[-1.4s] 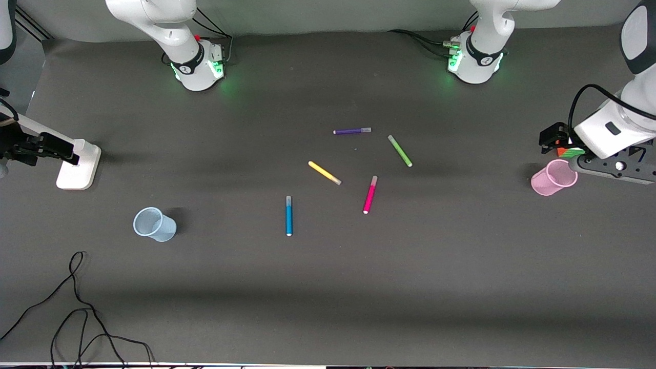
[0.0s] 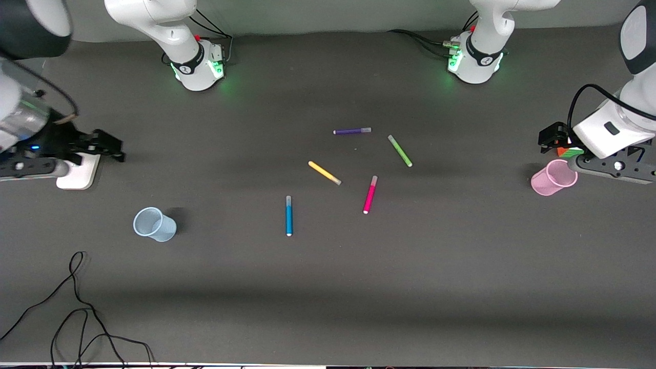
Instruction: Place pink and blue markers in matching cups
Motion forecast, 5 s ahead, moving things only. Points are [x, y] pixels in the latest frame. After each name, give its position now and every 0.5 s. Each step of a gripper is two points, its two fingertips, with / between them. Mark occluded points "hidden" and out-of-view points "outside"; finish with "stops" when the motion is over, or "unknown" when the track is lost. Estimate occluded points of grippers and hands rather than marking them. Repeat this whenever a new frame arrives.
robot's left gripper: [544, 149]/[588, 157] [544, 149]/[587, 157] [544, 149]/[587, 157] [544, 149]/[587, 157] [527, 142]/[569, 149] [476, 139]/[513, 150] [434, 169]/[466, 180] [408, 179]/[436, 190] [378, 186]/[404, 194] [369, 192]/[393, 198] [361, 190]/[386, 195]
robot's right gripper: [85, 162]/[123, 159] [172, 153]/[210, 153] [239, 137]/[275, 138] [247, 151]/[282, 152] [257, 165]/[288, 166] [268, 181]/[296, 182] [273, 192]/[300, 193] [274, 200]/[300, 201] [277, 201]/[297, 202] [283, 202]/[292, 203] [285, 203]/[290, 203]

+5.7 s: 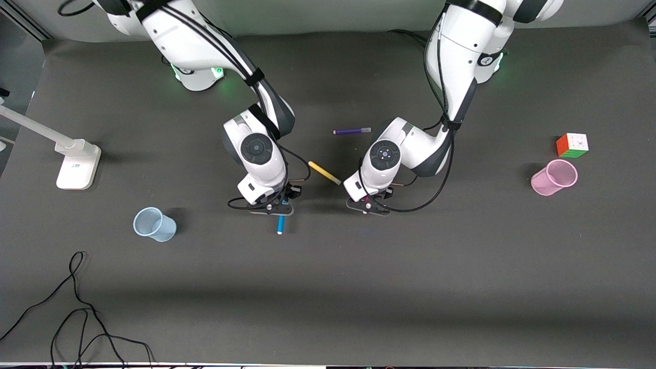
blue marker: [282, 213] [263, 195] [219, 188] [145, 194] [104, 192] [101, 191] [113, 195] [126, 203] [141, 210] [143, 212] [150, 214]
pink marker: [370, 195] [373, 195] [375, 195] hidden [515, 173] [537, 168] [552, 161] [557, 166] [564, 169] stops
robot's left gripper: [362, 194]/[371, 196] [364, 194]/[369, 195] [384, 194]/[389, 195] [431, 177]/[438, 178] [489, 168]/[496, 171] [534, 162]/[540, 166] [546, 158]/[550, 163] [546, 166]/[549, 171] [556, 172]/[558, 177] [547, 170]/[550, 175] [547, 170]/[549, 176]
robot's right gripper: [281, 199]/[286, 200] [265, 174]/[271, 175] [227, 165]/[234, 165] [145, 172]/[153, 172] [94, 170]/[101, 169] [97, 169]/[103, 168] [108, 175]/[114, 174] [121, 184]/[127, 184] [138, 193]/[142, 193] [137, 194]/[141, 194] [143, 197]/[148, 196]

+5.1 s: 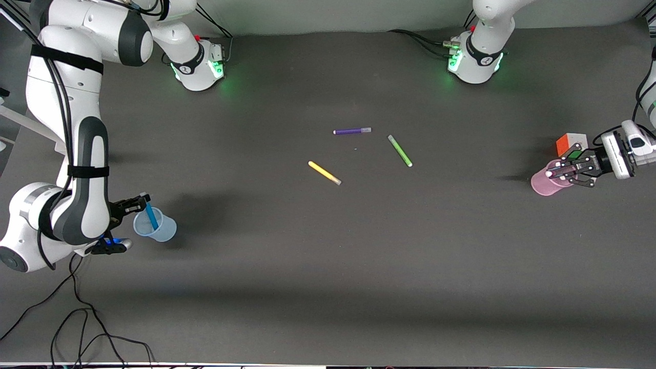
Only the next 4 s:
robot's left gripper: [548, 171]/[550, 177] [553, 169]/[558, 184] [581, 168]/[587, 184] [586, 152]/[600, 167] [560, 150]/[582, 160] [535, 149]/[566, 159] [531, 141]/[574, 151] stops
robot's right gripper: [143, 198]/[148, 197] [141, 200]/[148, 199] [127, 206]/[150, 203] [99, 207]/[128, 202] [81, 196]/[115, 193] [75, 186]/[110, 185] [59, 176]/[94, 176] [51, 172]/[88, 171] [47, 170]/[83, 171]

